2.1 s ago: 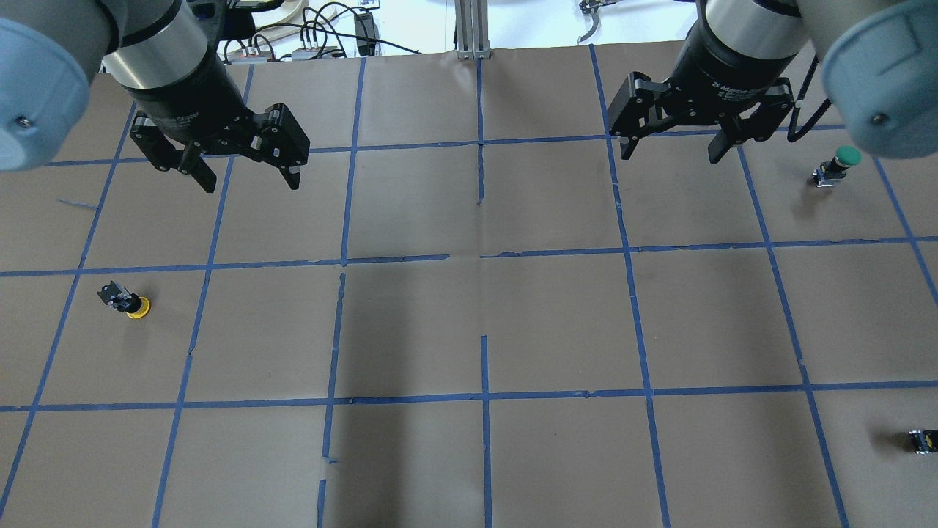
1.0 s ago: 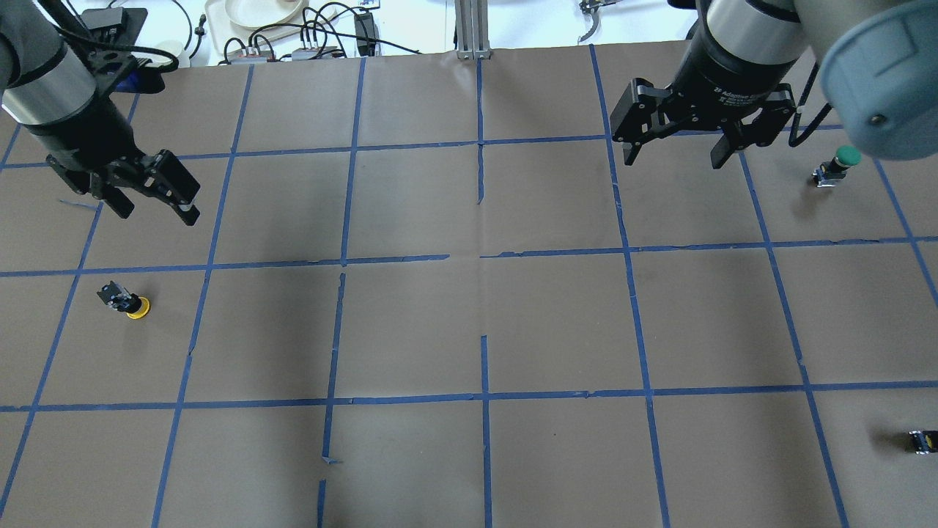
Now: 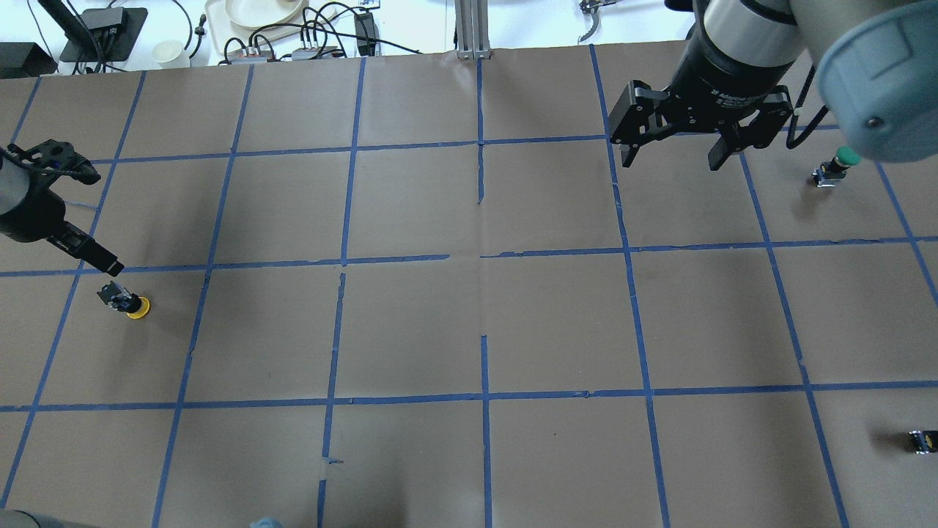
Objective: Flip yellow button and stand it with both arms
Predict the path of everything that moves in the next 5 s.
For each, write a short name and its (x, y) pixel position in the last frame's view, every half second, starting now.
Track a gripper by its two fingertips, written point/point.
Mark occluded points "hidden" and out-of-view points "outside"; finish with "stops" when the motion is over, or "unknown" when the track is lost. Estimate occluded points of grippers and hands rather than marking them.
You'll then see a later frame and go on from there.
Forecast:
yellow push button: (125, 301) (125, 301) (125, 301) (131, 295) (164, 267) (196, 240) (296, 190) (395, 141) (419, 133) (443, 125) (461, 117)
robot's left gripper: (77, 245)/(116, 269) (88, 267)/(122, 292) (92, 283)/(123, 305) (100, 289)/(125, 308) (115, 278)/(129, 289) (196, 217)/(212, 226) (289, 169)/(302, 166) (382, 151)/(391, 133) (447, 160)/(454, 132) (454, 139)/(457, 108) (452, 130)/(454, 97)
robot's right gripper: (628, 160)/(709, 164) (627, 164)/(707, 168) (627, 166)/(707, 170) (636, 182)/(719, 184) (637, 187)/(720, 190) (619, 170)/(699, 174) (623, 160)/(701, 168) (598, 135)/(664, 169) (527, 76)/(573, 149) (509, 61)/(544, 149) (494, 55)/(523, 148)

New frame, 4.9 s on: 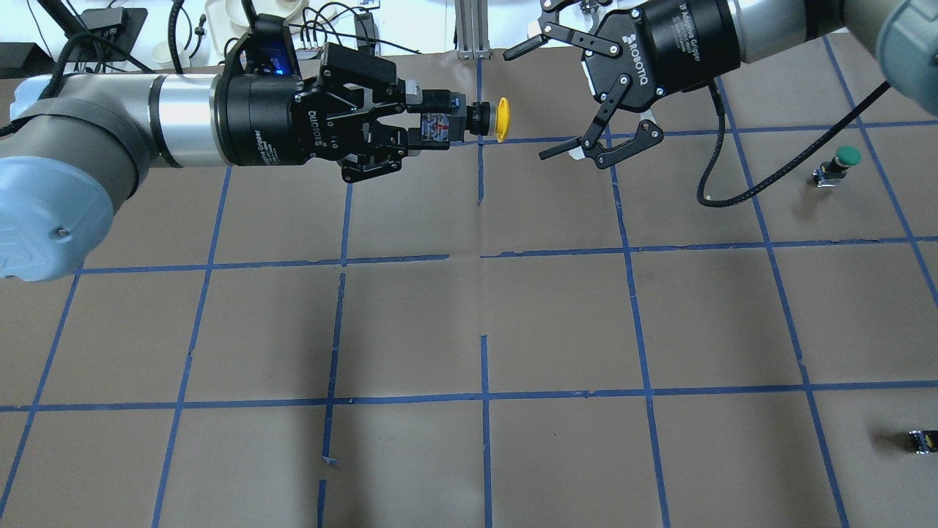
yellow push button: (462, 119) (461, 110) (460, 104) (460, 101) (460, 98) (461, 95) (480, 91) (551, 146) (628, 211) (680, 241) (737, 252)
robot's left gripper: (452, 131)/(454, 98) (452, 128)/(453, 95) (453, 122)/(453, 89) (453, 123)/(453, 90) (452, 124)/(453, 90) (449, 132)/(449, 84) (427, 153)/(431, 82) (368, 201)/(396, 158) (282, 228)/(332, 215) (234, 222)/(294, 225) (226, 219)/(291, 218)
robot's right gripper: (496, 56)/(525, 148) (480, 63)/(510, 155) (465, 66)/(492, 151) (459, 61)/(480, 134) (459, 78)/(471, 118) (460, 75)/(472, 115) (481, 69)/(493, 108) (548, 131)/(567, 156) (637, 220)/(661, 222) (690, 256)/(706, 242) (737, 261)/(743, 239)

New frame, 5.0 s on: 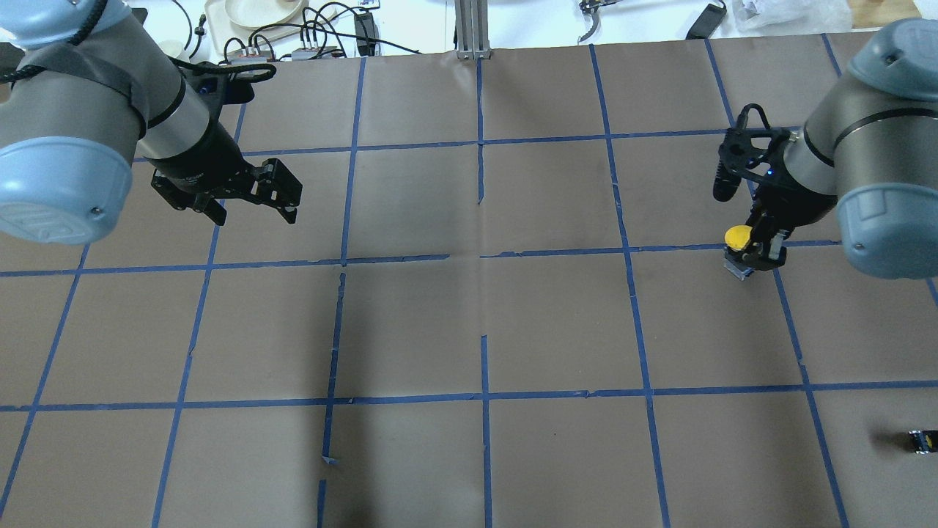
yellow push button: (739, 252) (826, 268) (883, 292) (903, 300) (893, 296) (889, 304) stops
robot's left gripper: (226, 219)/(291, 217) (208, 205)/(275, 204) (213, 188)/(283, 191) (206, 185)/(278, 188) (210, 189)/(281, 192) (206, 188)/(278, 191) (202, 187)/(273, 190) (201, 184)/(273, 188) (200, 167)/(274, 169) (188, 163)/(264, 164) (186, 162)/(263, 163)
robot's right gripper: (740, 261)/(745, 240) (840, 278)/(831, 256) (897, 306)/(882, 284) (917, 314)/(900, 294) (907, 303)/(891, 283) (909, 312)/(884, 279) outside/(910, 253) outside (891, 263)/(890, 197) (783, 202)/(827, 161) (731, 146)/(800, 130)

